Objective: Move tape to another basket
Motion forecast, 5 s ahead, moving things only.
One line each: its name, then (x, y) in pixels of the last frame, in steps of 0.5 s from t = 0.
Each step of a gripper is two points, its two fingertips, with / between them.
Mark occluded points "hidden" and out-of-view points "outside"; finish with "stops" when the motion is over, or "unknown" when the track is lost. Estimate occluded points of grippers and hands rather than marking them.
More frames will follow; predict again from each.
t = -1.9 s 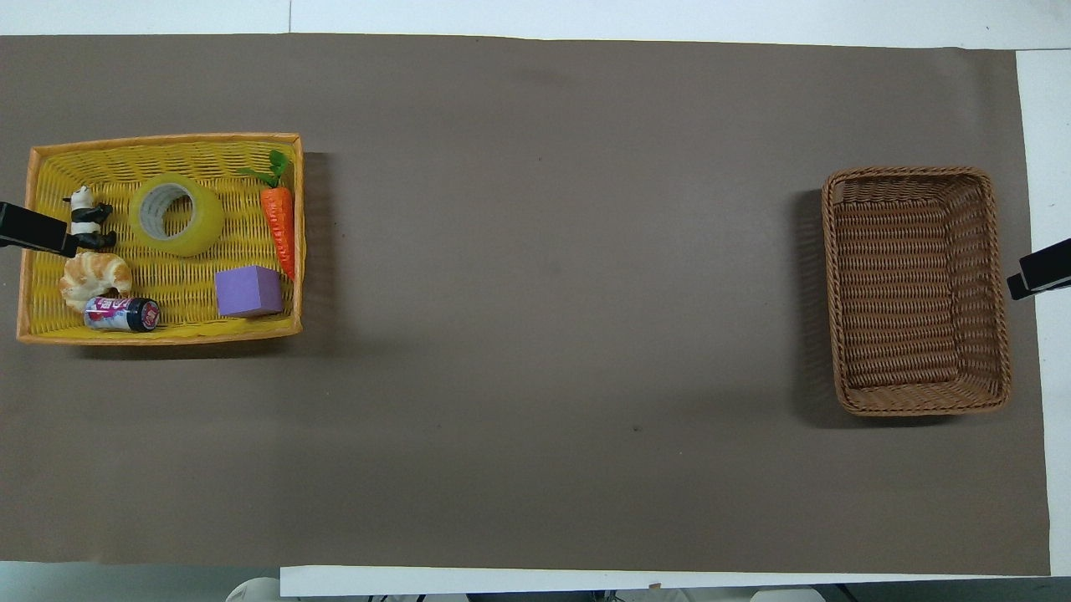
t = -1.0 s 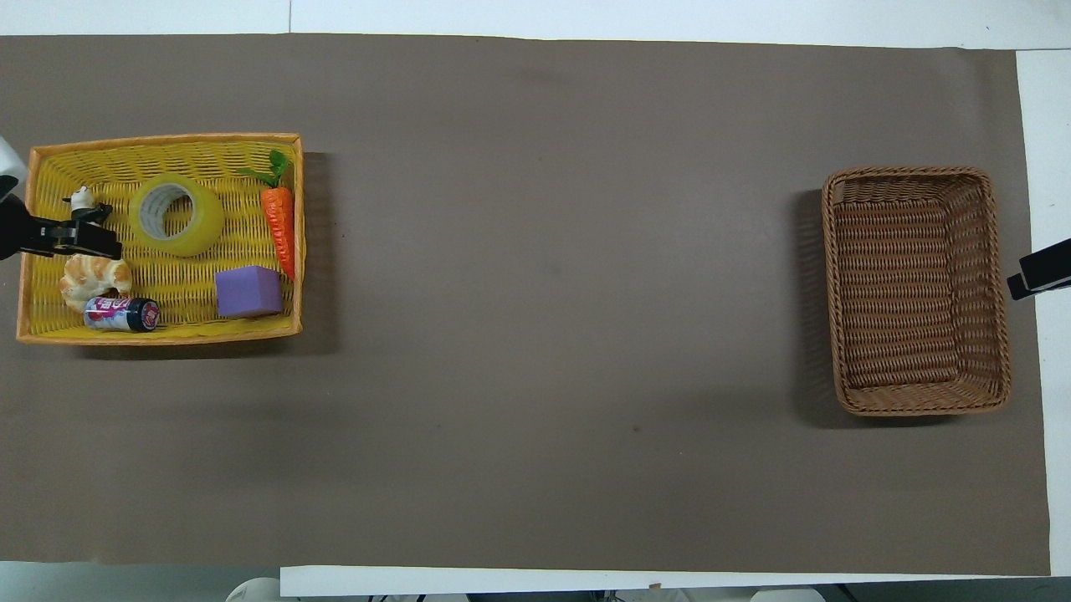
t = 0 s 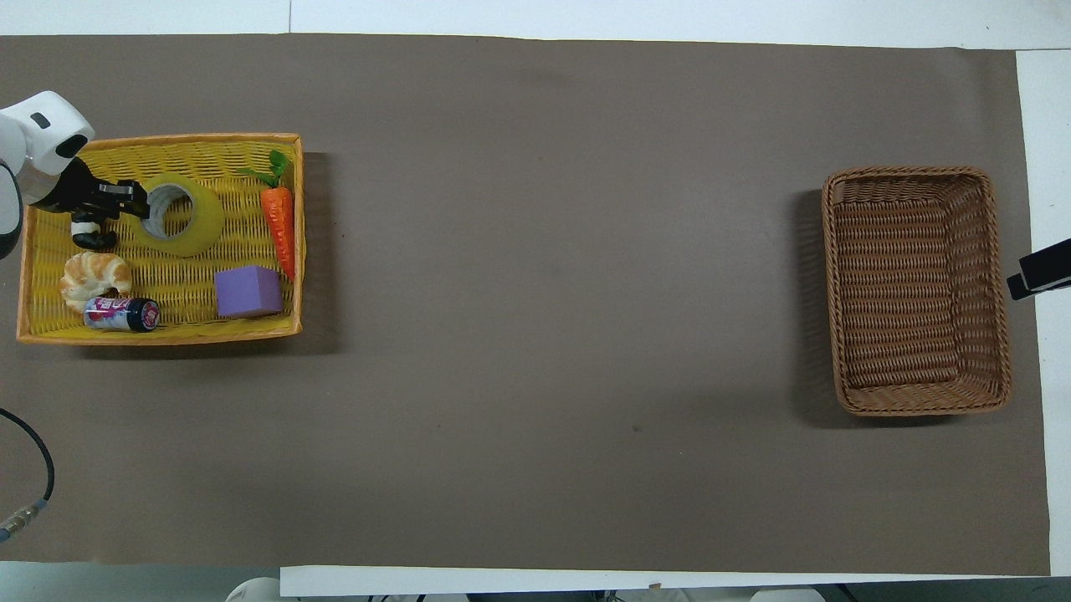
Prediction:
yellow tape roll: (177, 216) (175, 214) (164, 205) (271, 195) (427, 239) (485, 261) stops
robot's left gripper: (143, 211)/(114, 212) (167, 230)/(138, 231) (150, 224)/(136, 225) (211, 195)/(197, 199) (446, 268)/(430, 273) (459, 274)/(443, 279) stops
robot's right gripper: outside/(1017, 288) outside/(1017, 288) outside/(1016, 288) outside/(1016, 288) outside/(1016, 288) outside/(1016, 288) outside/(1015, 289) (889, 229)/(844, 225) (664, 210)/(644, 177) (548, 234)/(523, 199) (534, 253)/(507, 219)

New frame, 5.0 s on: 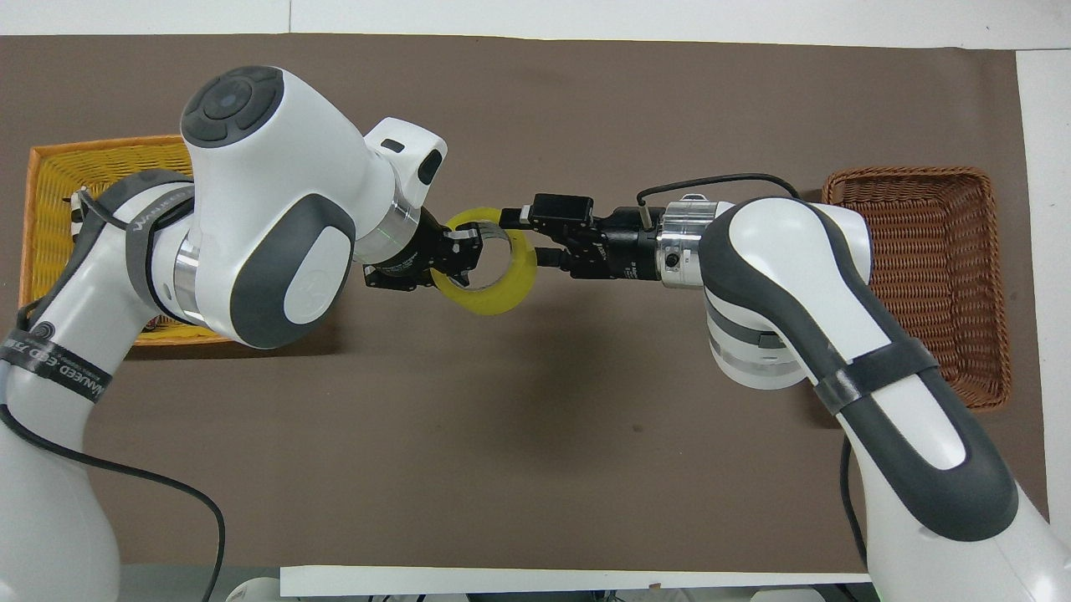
yellow tape roll: (484, 261) (484, 261) (493, 258) (521, 258) (701, 231) (868, 262) (925, 295) (911, 301) (923, 288) stops
robot's left gripper: (461, 277)/(445, 282) (461, 276)/(445, 282) (466, 275)/(445, 283) (317, 214)/(243, 254) (40, 205)/outside outside outside (46, 222)/outside (42, 220)/outside (65, 229)/outside (82, 231)/outside
robot's right gripper: (533, 254)/(506, 220) (513, 256)/(495, 235) (516, 256)/(501, 237) (526, 254)/(511, 236) (711, 213)/(700, 199) (924, 254)/(921, 248) (934, 286)/(933, 282) (925, 286)/(919, 285) (961, 265)/(932, 274) (1031, 210)/(978, 237) outside/(1034, 258)

